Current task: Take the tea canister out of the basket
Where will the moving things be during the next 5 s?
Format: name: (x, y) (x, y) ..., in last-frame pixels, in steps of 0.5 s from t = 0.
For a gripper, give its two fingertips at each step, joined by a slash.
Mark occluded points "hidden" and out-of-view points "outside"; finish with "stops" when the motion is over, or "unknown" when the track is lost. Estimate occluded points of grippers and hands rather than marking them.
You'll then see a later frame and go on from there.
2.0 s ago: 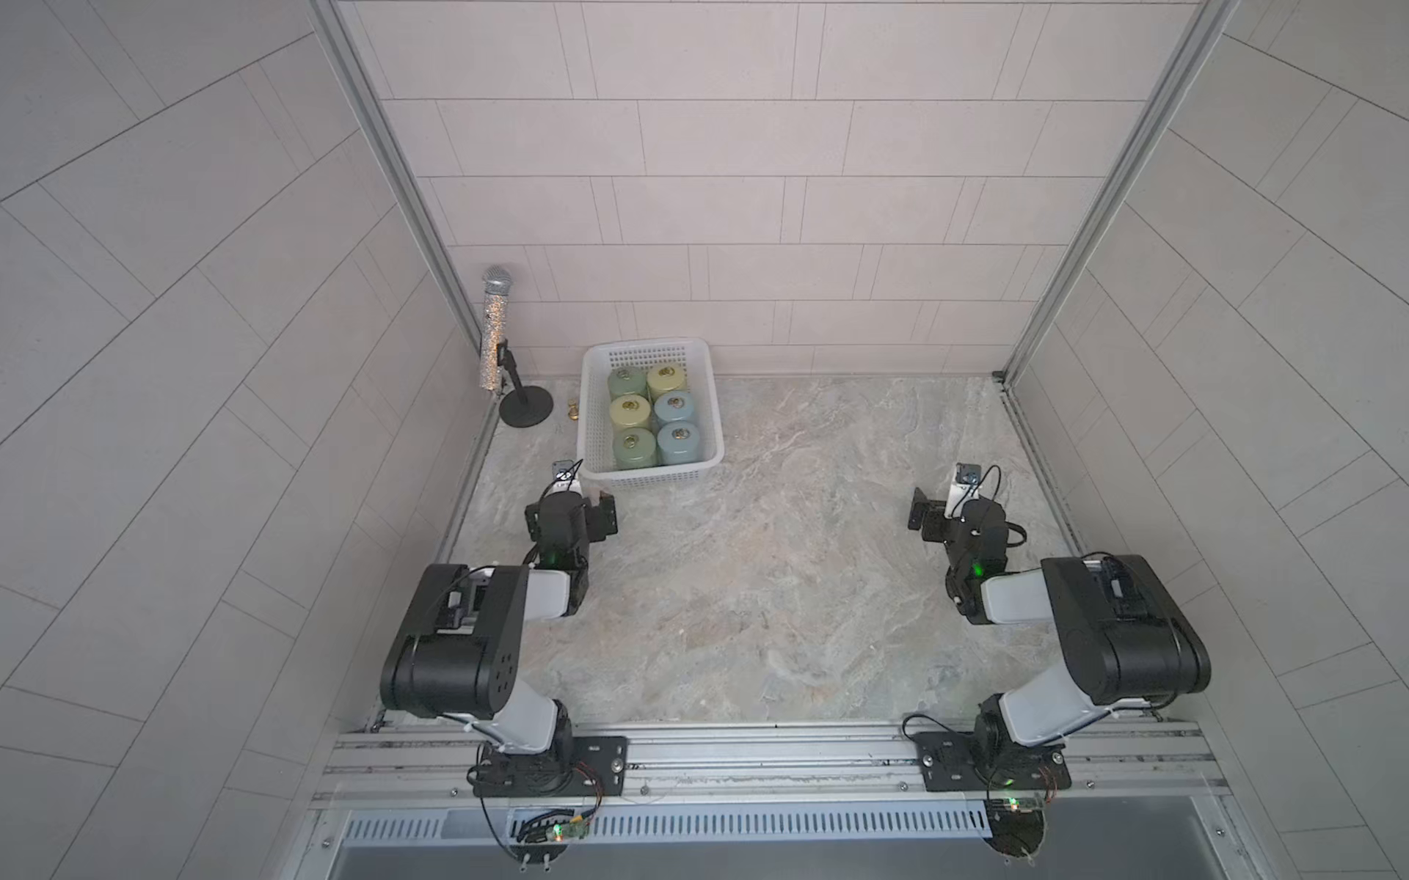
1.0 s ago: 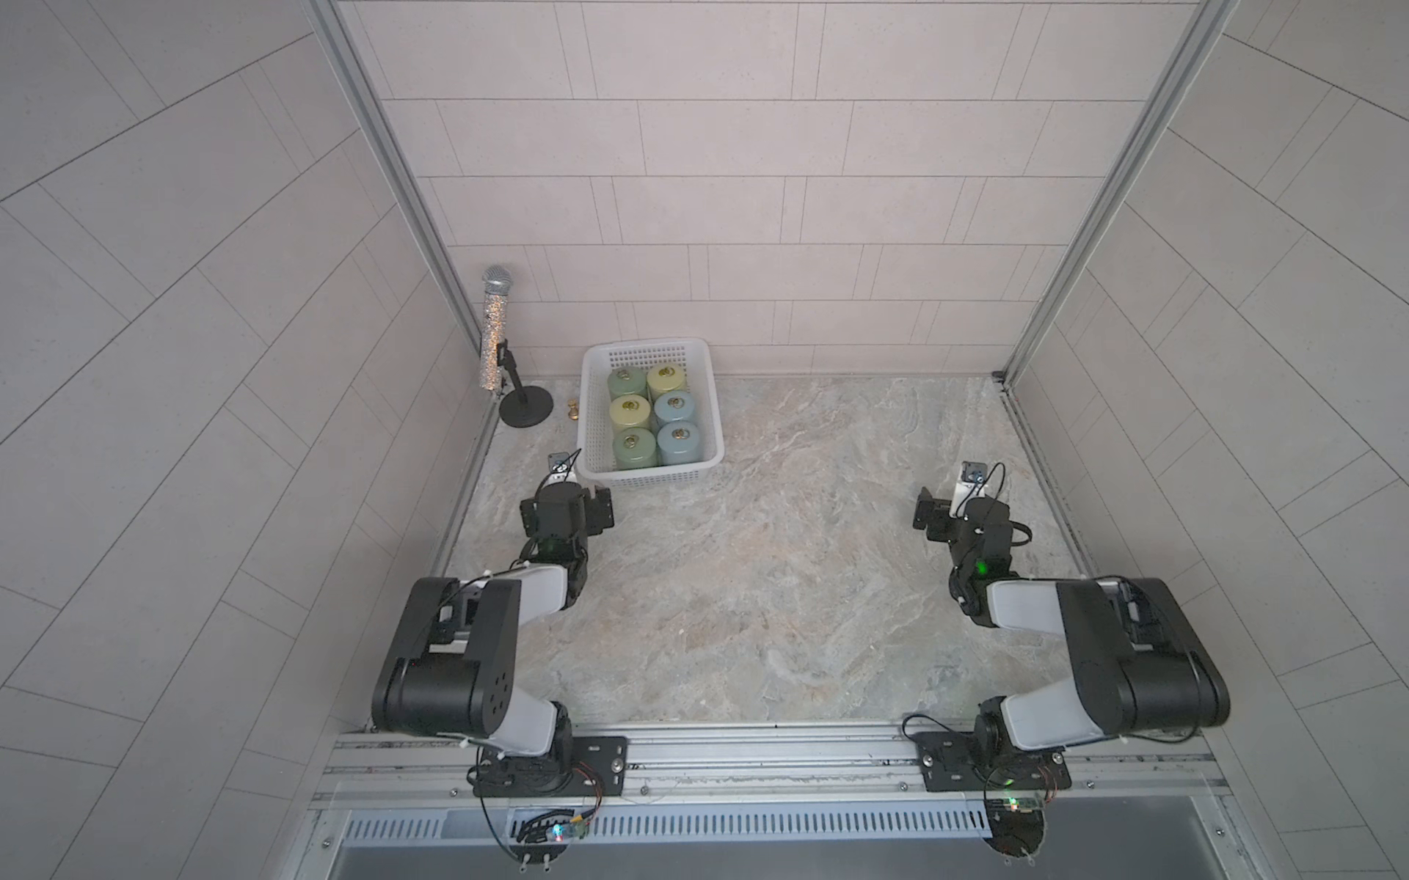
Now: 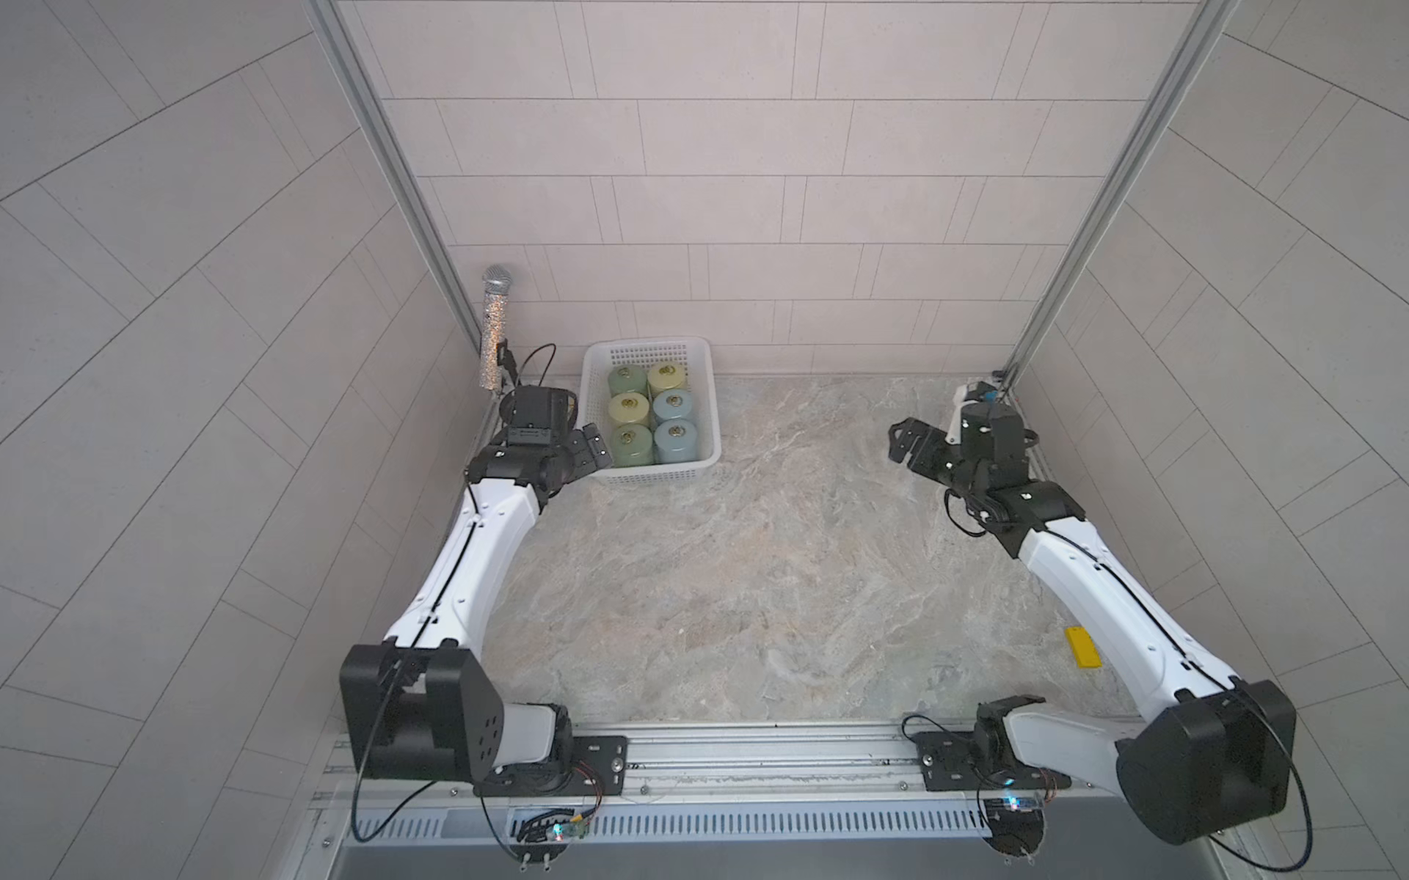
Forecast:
left gripper: (559, 455)/(603, 449) (596, 443)/(634, 434) (612, 435)/(651, 429) (615, 436)/(655, 433) (616, 439)/(657, 437) (616, 442)/(658, 442) (616, 445)/(657, 444) (616, 449)/(656, 447) (616, 448)/(655, 447) stops
right gripper: (889, 440)/(916, 447) (805, 475)/(833, 492) (778, 478)/(808, 498) stops

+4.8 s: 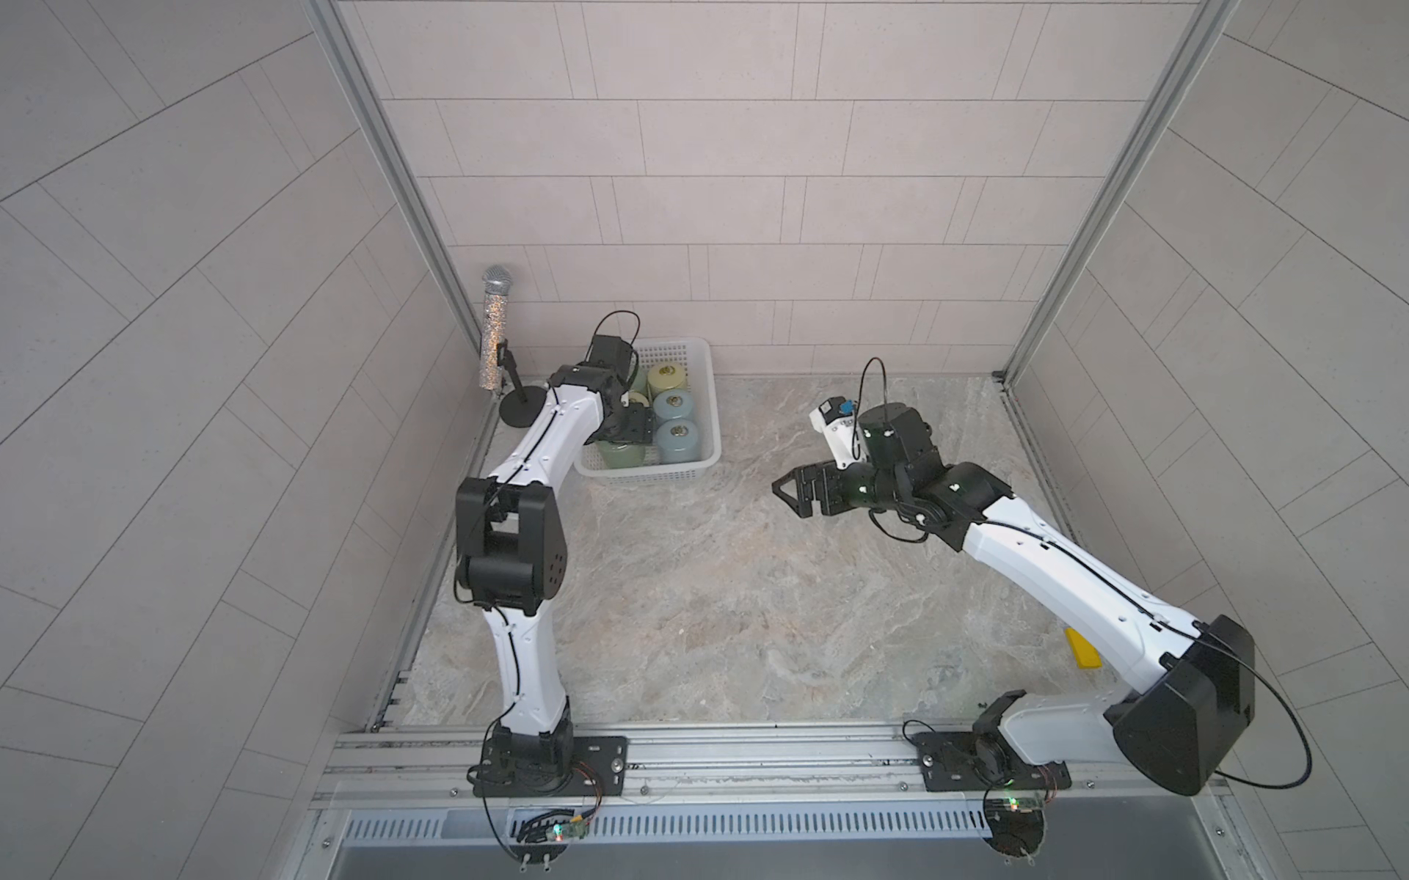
white plastic basket: (647, 409) (647, 409) (647, 409) (647, 409) (647, 409) (647, 409) (647, 409) (647, 409) (648, 409) (649, 409) (690, 414)
green tea canister: (623, 444) (629, 459) (635, 474) (643, 511) (649, 546) stops
blue tea canister: (678, 442) (678, 442) (678, 442) (678, 442) (678, 442) (678, 442) (678, 442) (678, 442) (678, 442) (680, 442) (719, 449)
yellow tea canister: (630, 420) hidden hidden hidden (630, 420) (630, 420) (630, 420) (630, 420) (630, 420) (630, 420) (668, 425)
blue tea canister: (674, 414) (674, 414) (674, 414) (674, 414) (674, 414) (674, 414) (674, 414) (674, 414) (674, 414) (674, 414) (712, 421)
left gripper: (603, 440)/(647, 438) (608, 453)/(654, 452) (613, 466)/(661, 466) (621, 505)/(669, 506) (627, 542)/(676, 544) (625, 544)/(677, 546) (626, 528)/(683, 531) (621, 484)/(671, 485) (576, 443)/(616, 436) (573, 448)/(600, 437) (615, 455)/(639, 445)

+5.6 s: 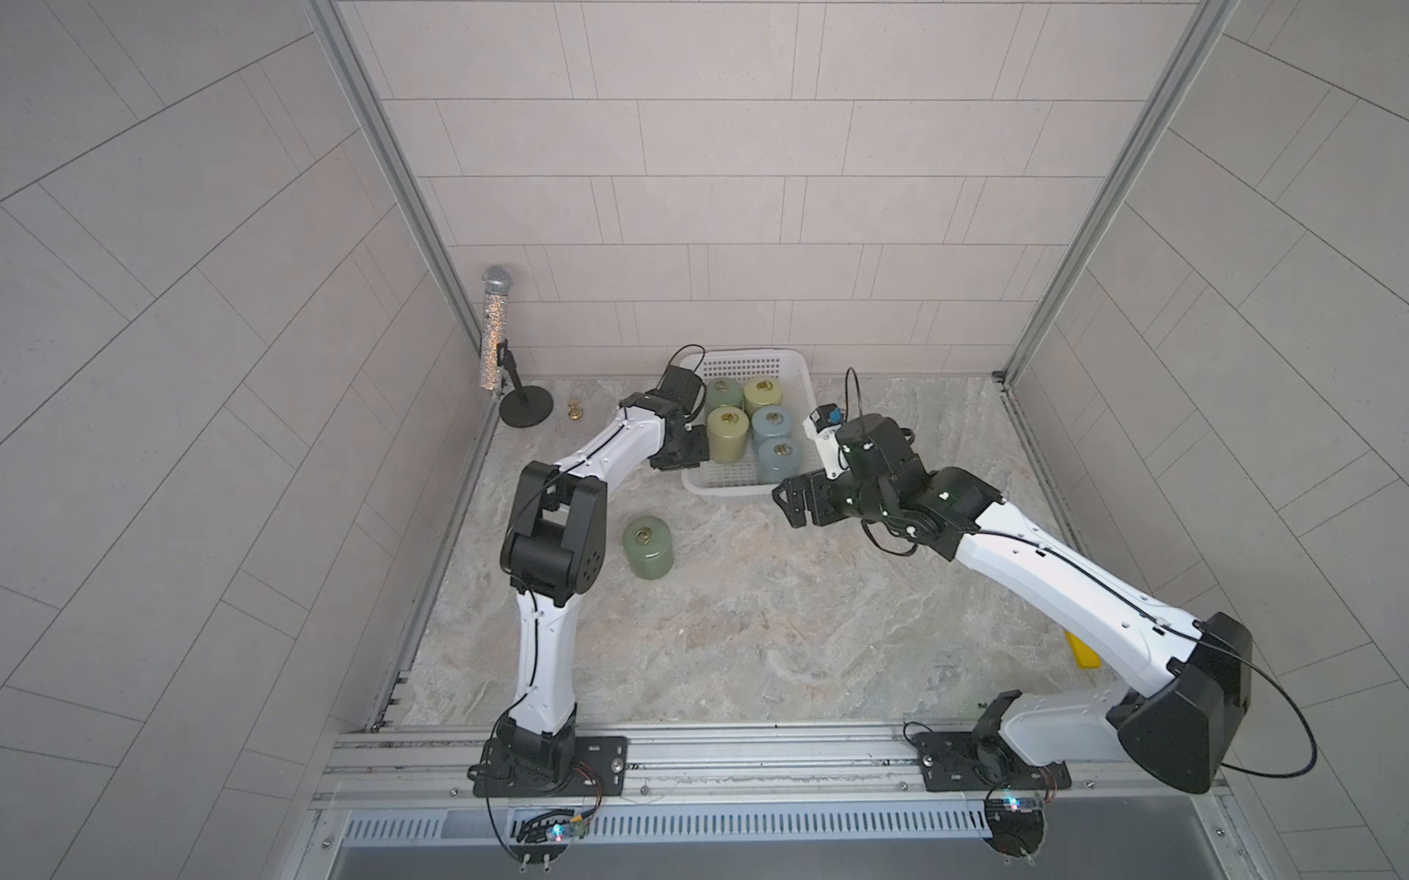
white plastic basket: (751, 422) (770, 433) stops
blue tea canister: (777, 460) (796, 472) (804, 477) (804, 477) (804, 477) (804, 477) (804, 477) (804, 477) (789, 487) (764, 507) (732, 540)
yellow tea canister: (726, 433) (745, 444) stops
blue tea canister: (771, 431) (791, 444) stops
left gripper: (678, 464)/(702, 455) (694, 478)/(718, 471) (692, 464)/(722, 456) (672, 463)/(703, 450) (667, 470)/(698, 457) (669, 471)/(700, 458) (686, 485)/(709, 468) (704, 500)/(717, 480) (687, 511)/(701, 487) (663, 526)/(676, 497) (630, 547)/(636, 507)
right gripper: (773, 493)/(801, 515) (787, 483)/(819, 498) (789, 482)/(827, 488) (781, 481)/(828, 483) (776, 485)/(828, 485) (775, 484)/(828, 483) (777, 484)/(827, 482) (779, 484)/(826, 481) (764, 495)/(812, 489) (738, 514)/(786, 504) (705, 549)/(754, 536)

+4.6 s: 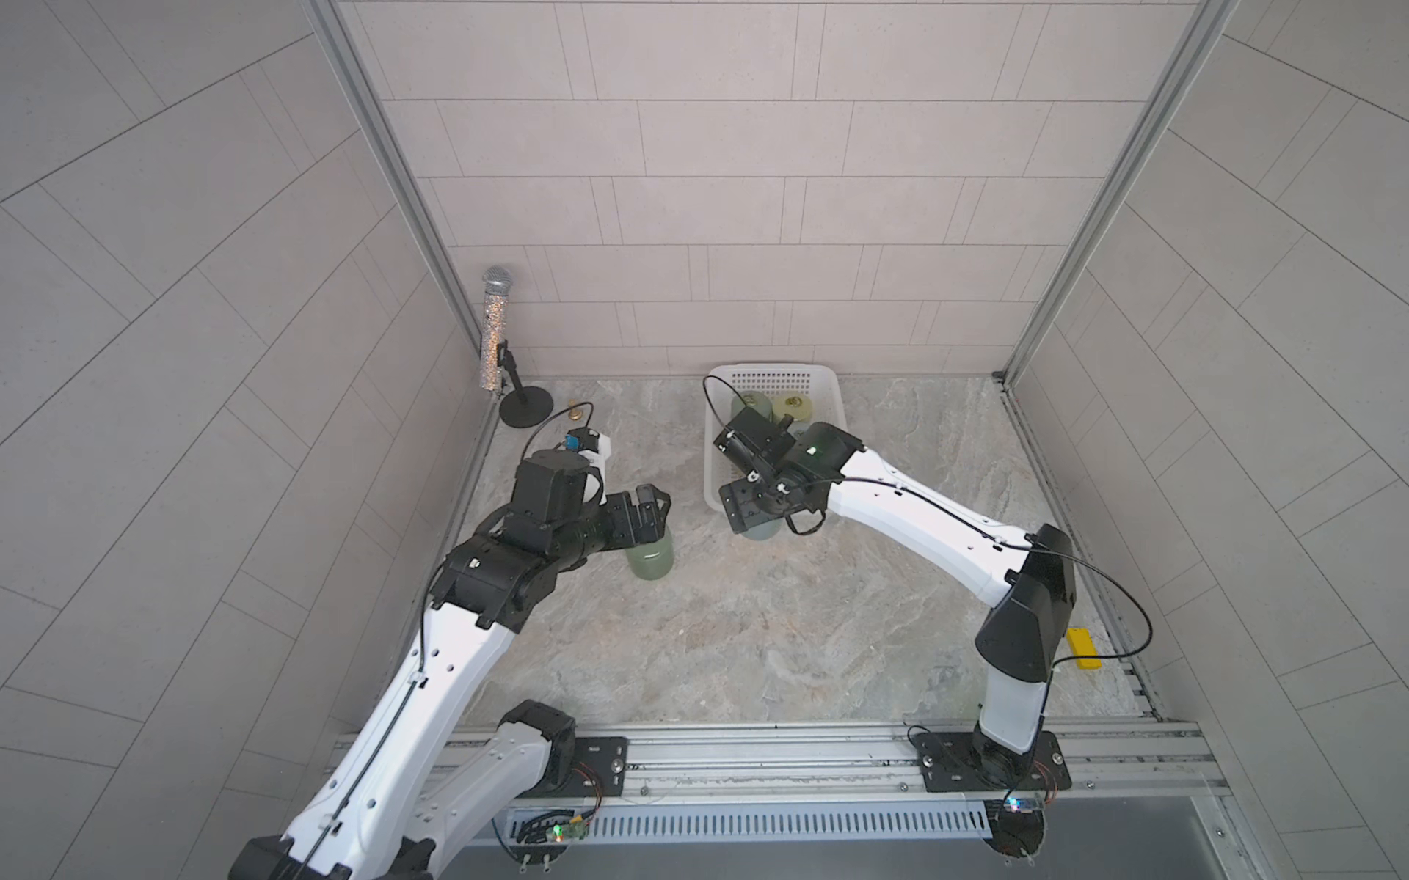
blue tea canister: (757, 513) (727, 544) (709, 559) (707, 556) stops
left gripper: (656, 530)/(669, 499) (627, 551)/(632, 510) (616, 568)/(619, 524) (614, 577)/(617, 532) (616, 579)/(619, 532) (617, 577)/(622, 531) (625, 561)/(630, 519) (644, 520)/(666, 490) (691, 463)/(721, 456) (725, 449)/(764, 457) (731, 447)/(771, 456)
right gripper: (731, 519)/(779, 508) (701, 554)/(749, 542) (684, 572)/(731, 561) (682, 571)/(731, 560) (680, 563)/(729, 552) (677, 555)/(733, 545) (704, 546)/(748, 539) (796, 515)/(831, 522) (842, 490)/(873, 504) (852, 486)/(883, 499) (853, 480)/(884, 491)

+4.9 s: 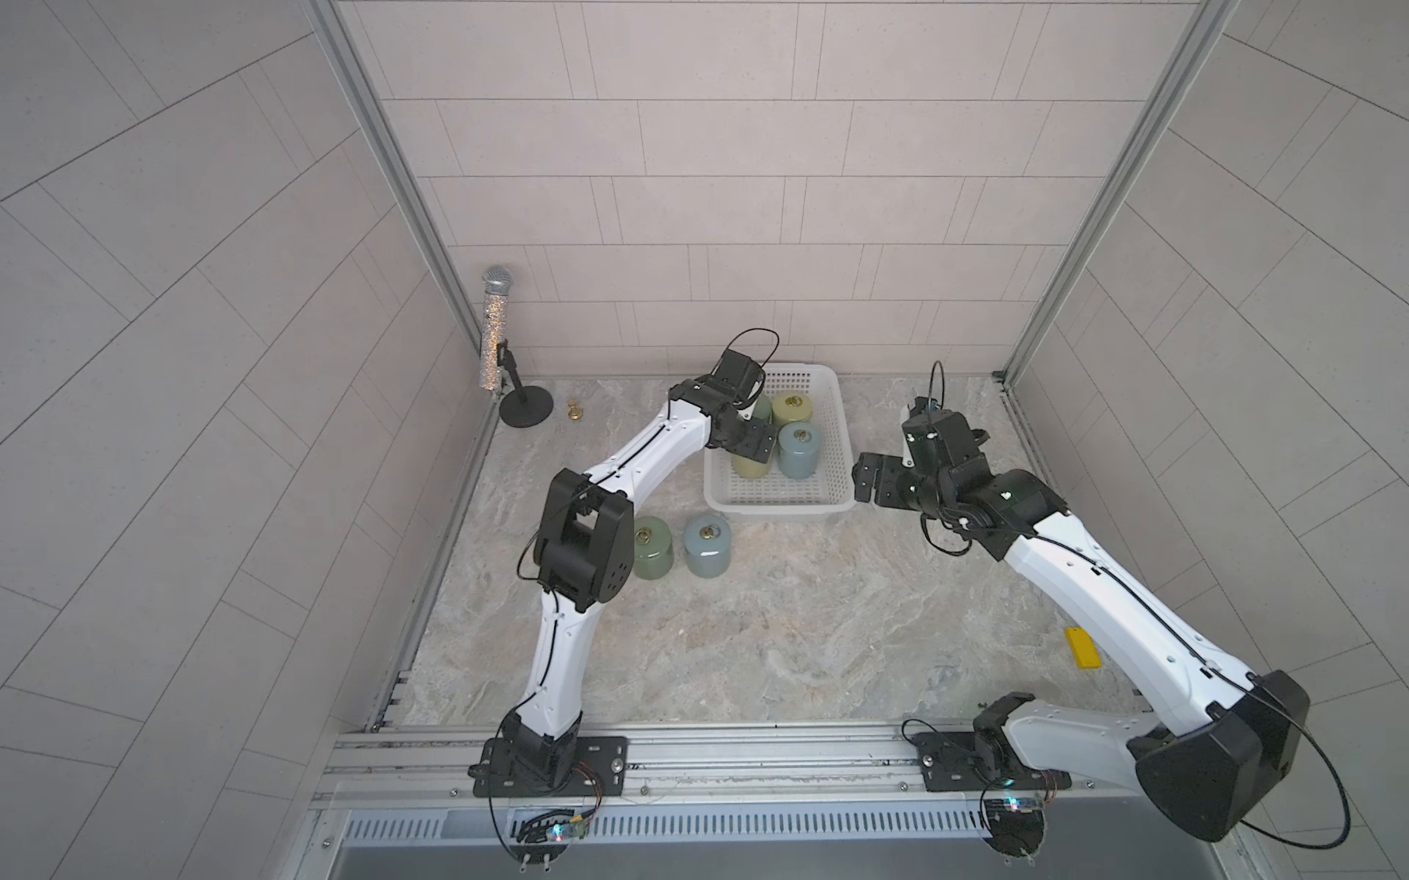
yellow tea canister: (753, 449) (753, 449) (753, 449) (753, 449) (751, 451) (750, 459) (741, 451) (742, 459) (750, 511) (764, 552) (775, 560)
left gripper: (731, 447)/(771, 455) (733, 449)/(773, 460) (735, 449)/(777, 460) (735, 449)/(777, 460) (733, 453)/(775, 462) (732, 459)/(774, 470) (723, 450)/(765, 461) (723, 460)/(768, 469) (732, 516)/(778, 526) (745, 560)/(791, 573) (755, 571)/(803, 582)
right gripper: (854, 482)/(885, 493) (850, 475)/(878, 486) (842, 471)/(871, 484) (837, 469)/(867, 482) (837, 469)/(867, 482) (834, 471)/(865, 485) (834, 477)/(865, 492) (837, 490)/(867, 505) (842, 498)/(870, 515) (847, 505)/(875, 522) (850, 508)/(876, 526)

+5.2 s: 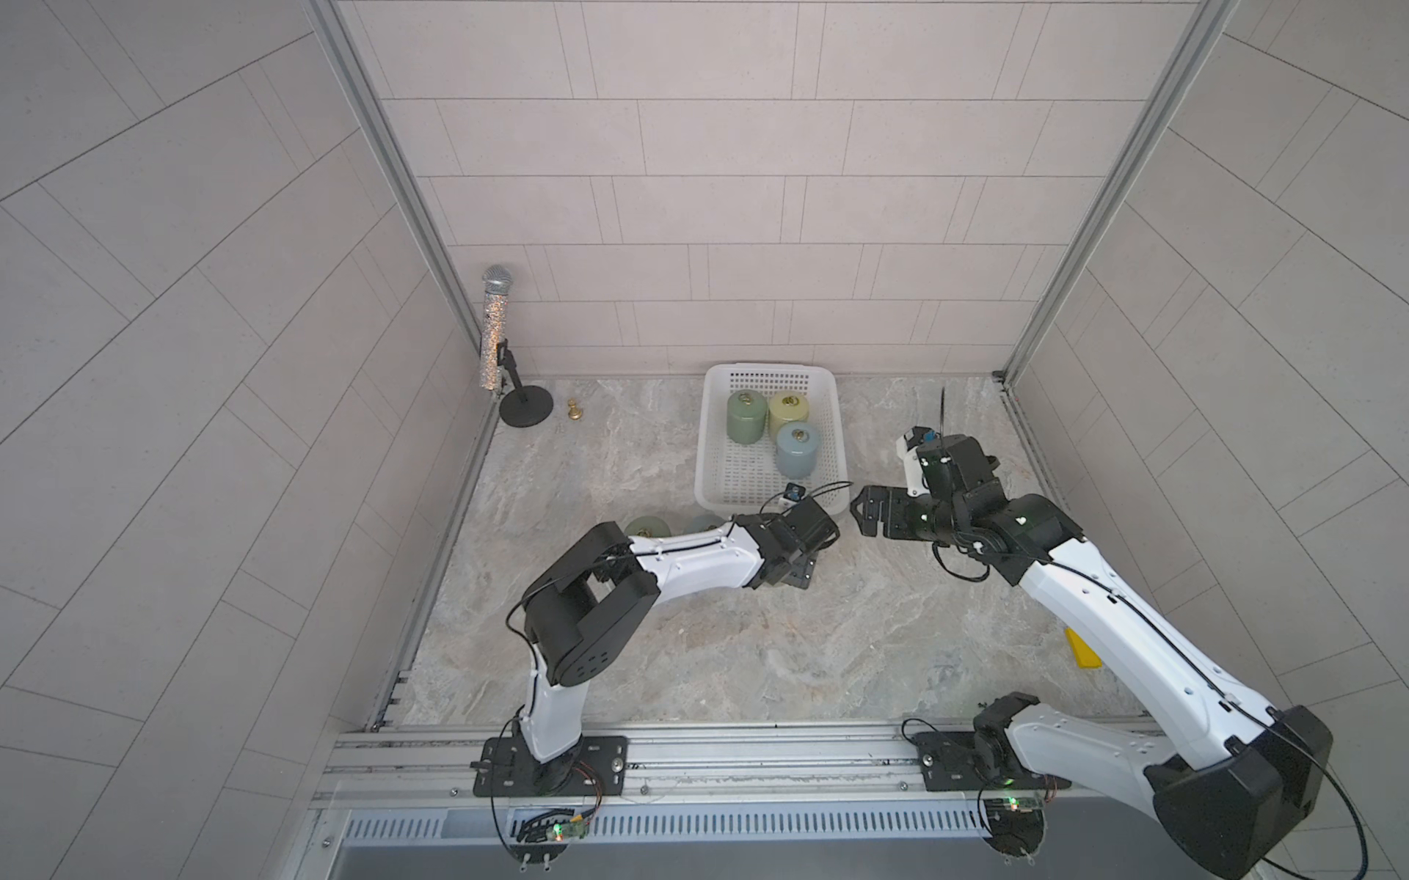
left gripper: (757, 570)/(806, 581) (757, 557)/(807, 568) (755, 557)/(812, 570) (754, 544)/(812, 555) (735, 525)/(784, 532) (700, 503)/(737, 502) (689, 505)/(723, 500) (696, 513)/(728, 505) (709, 521)/(740, 508) stops
right gripper: (850, 508)/(876, 526) (848, 508)/(876, 526) (848, 508)/(874, 526) (845, 501)/(872, 518) (823, 481)/(853, 494) (784, 460)/(823, 466) (767, 448)/(816, 451) stops

